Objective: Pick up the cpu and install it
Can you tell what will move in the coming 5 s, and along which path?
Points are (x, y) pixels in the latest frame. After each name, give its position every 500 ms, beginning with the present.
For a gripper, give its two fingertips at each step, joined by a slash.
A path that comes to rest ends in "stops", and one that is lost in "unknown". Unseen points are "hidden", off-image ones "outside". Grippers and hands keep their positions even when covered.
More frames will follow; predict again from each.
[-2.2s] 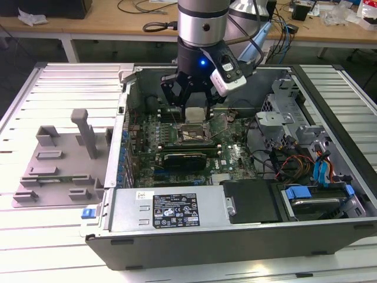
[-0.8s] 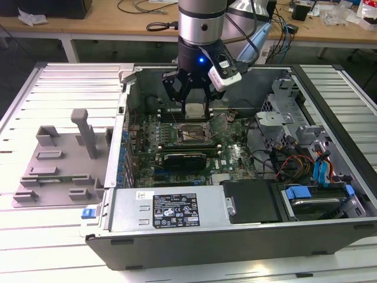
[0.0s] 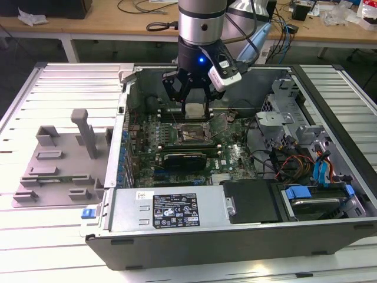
gripper: (204, 113)/(185, 114) (204, 113)/(185, 114) (204, 114)/(185, 113) (204, 115)/(185, 112) (204, 116)/(185, 112) (203, 118)/(186, 111) (203, 119)/(187, 111) (202, 119)/(187, 110) (201, 120)/(188, 110) stops

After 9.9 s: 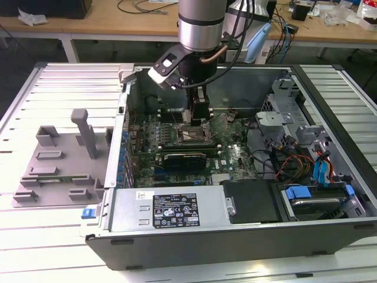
silver square CPU: (193, 117) (193, 117) (193, 118) (193, 118) (192, 119) (192, 120) (193, 121) (194, 121) (194, 122) (194, 124) (194, 125)
gripper: (195, 125)/(192, 112) (195, 126)/(192, 113) (195, 127)/(192, 114) (195, 128)/(192, 115) (195, 128)/(192, 115) (195, 129)/(192, 116) (196, 130)/(193, 117) (196, 130)/(193, 117) (196, 131)/(193, 118) stops

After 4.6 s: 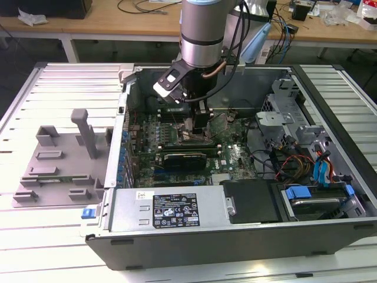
gripper: (196, 133)/(193, 120) (196, 134)/(193, 121) (196, 134)/(193, 122) (195, 135)/(193, 123) (195, 137)/(193, 124) (195, 137)/(193, 125) (195, 137)/(193, 125) (195, 137)/(193, 125) (195, 138)/(193, 126) stops

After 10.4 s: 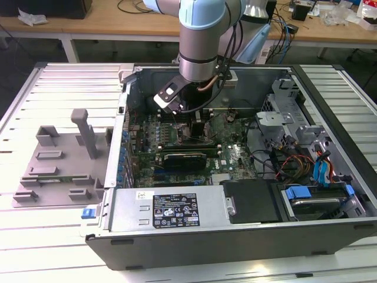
gripper: (194, 140)/(191, 127) (194, 140)/(191, 127) (194, 140)/(191, 126) (194, 140)/(191, 126) (194, 140)/(191, 126) (194, 141)/(192, 127) (194, 139)/(192, 125) (194, 138)/(192, 124) (193, 134)/(193, 130) stops

